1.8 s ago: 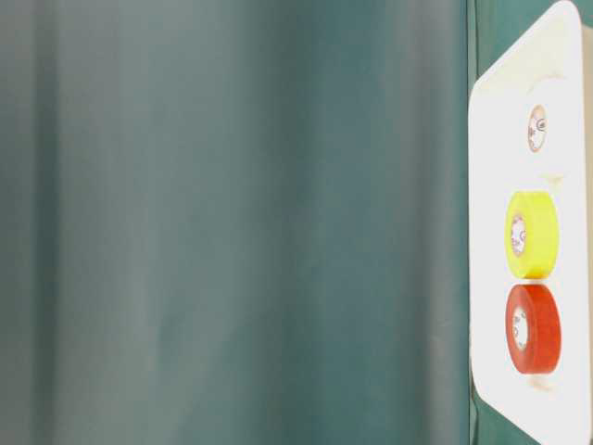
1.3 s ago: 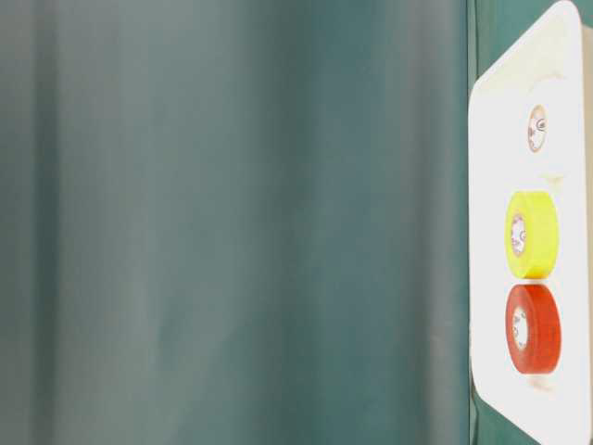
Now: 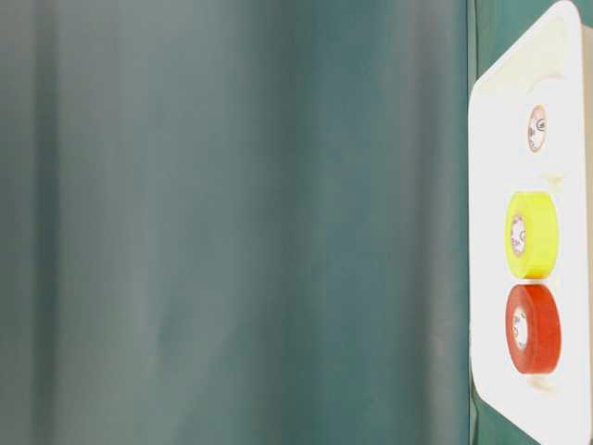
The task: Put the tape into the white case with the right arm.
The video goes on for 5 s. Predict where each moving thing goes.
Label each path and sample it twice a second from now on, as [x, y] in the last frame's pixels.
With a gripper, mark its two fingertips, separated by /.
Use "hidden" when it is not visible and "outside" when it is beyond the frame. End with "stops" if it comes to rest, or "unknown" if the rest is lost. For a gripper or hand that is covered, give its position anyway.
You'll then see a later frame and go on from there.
blue tape roll: hidden hidden [547, 163] [514, 200] [532, 209] [562, 214] stops
black robot gripper: outside outside [540, 144]/[583, 125] [504, 193]/[544, 189] [512, 204]/[555, 197] [511, 203]/[564, 187] [510, 140]/[564, 117] outside outside outside outside

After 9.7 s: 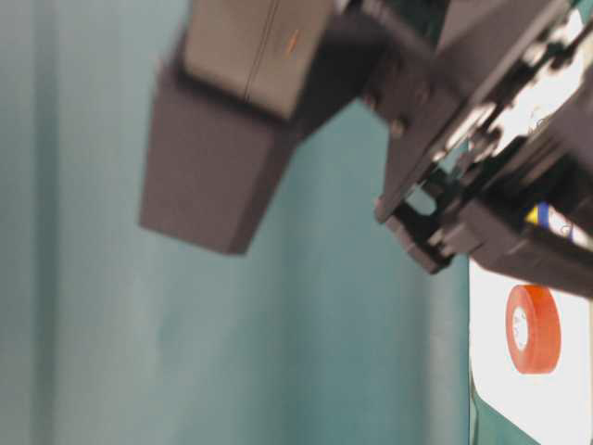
teal tape roll: hidden [551, 336] [507, 323] [540, 319] [568, 346] stops
black robot gripper: [591, 301]/[591, 278] [537, 322]/[584, 320] [494, 314]/[531, 316] [491, 313]/[530, 313] [490, 304]/[547, 304] [487, 177]/[544, 158] [485, 53]/[541, 15] outside outside outside [543, 21]/[591, 0]

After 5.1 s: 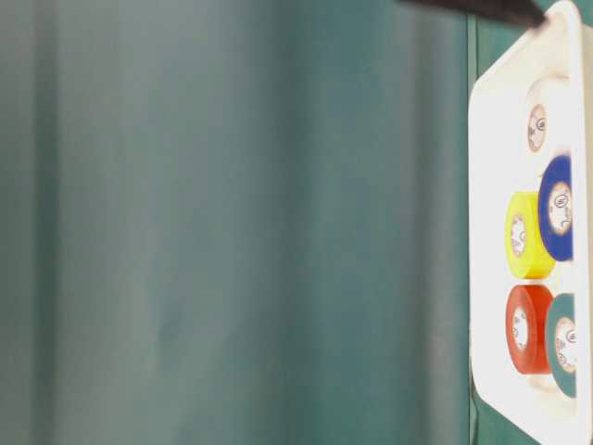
black tape roll: hidden hidden hidden hidden hidden hidden hidden [591, 423] [584, 413] [540, 379] [530, 285]
black robot gripper: [543, 21]/[591, 0] [577, 209]/[591, 153] [591, 333]/[591, 287] [591, 403]/[591, 367] [591, 422]/[591, 396] [591, 421]/[591, 407] [591, 414]/[591, 404] [591, 418]/[591, 412] [576, 409]/[591, 406] [530, 380]/[561, 384] [519, 284]/[553, 288]

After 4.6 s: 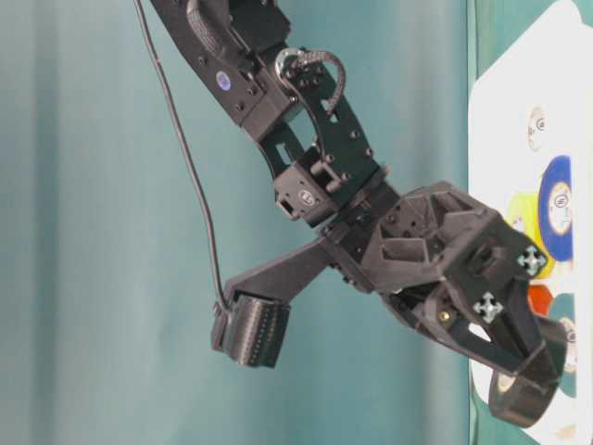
black tape roll: [528, 371] [531, 261] [534, 152] [545, 119] [553, 108] [554, 102] stops
black robot gripper: [518, 373]/[552, 379] [520, 260]/[553, 264] [521, 148]/[555, 148] [530, 117]/[559, 113] [527, 113]/[563, 102] [502, 86]/[552, 67] [482, 40]/[530, 15] outside outside outside outside

